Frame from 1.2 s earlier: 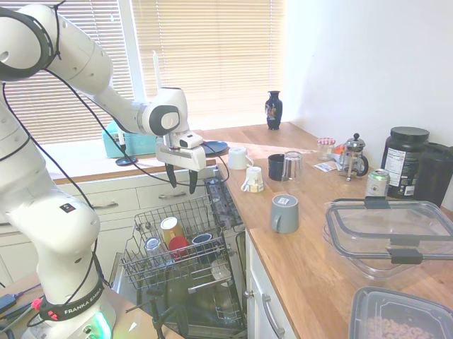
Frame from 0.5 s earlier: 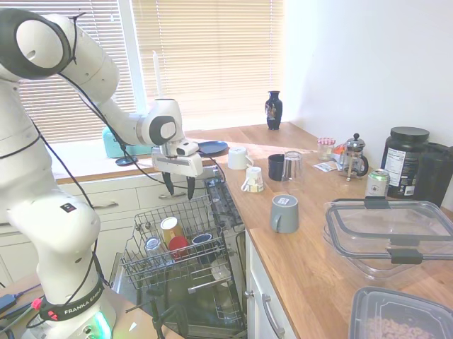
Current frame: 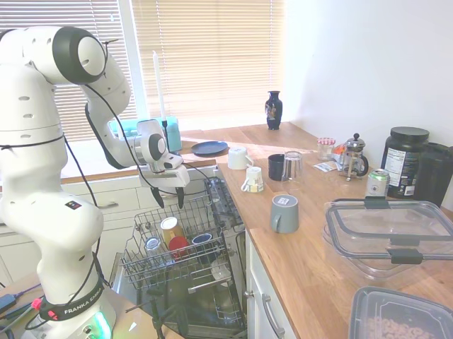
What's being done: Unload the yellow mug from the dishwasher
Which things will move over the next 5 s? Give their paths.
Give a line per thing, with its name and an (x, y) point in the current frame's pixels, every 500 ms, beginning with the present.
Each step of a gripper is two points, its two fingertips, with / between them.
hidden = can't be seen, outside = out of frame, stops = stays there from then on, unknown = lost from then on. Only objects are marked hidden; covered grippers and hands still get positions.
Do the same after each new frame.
white robot gripper with black fingers: (163, 208)/(180, 208) (160, 219)/(179, 217) (157, 230)/(177, 226) (155, 235)/(175, 230) (156, 238)/(177, 233) (160, 242)/(180, 236) (162, 243)/(183, 237) (165, 245)/(185, 239) (167, 245)/(183, 240) (169, 244)/(177, 241) (169, 243)/(174, 242)

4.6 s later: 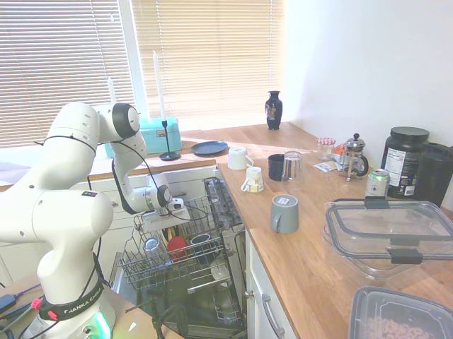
yellow mug: (172, 231) (172, 231) (172, 228) (172, 218) (175, 196) (180, 168) (194, 156) (211, 157) (228, 158) (237, 160) (241, 162)
white robot gripper with black fingers: (169, 244)/(176, 242) (169, 243)/(173, 242) (170, 239)/(174, 238) (170, 228)/(176, 227) (171, 206)/(177, 205) (173, 178)/(179, 177) (186, 165)/(193, 165) (202, 165)/(209, 167) (218, 165)/(226, 168) (227, 167)/(235, 169) (231, 169)/(239, 171)

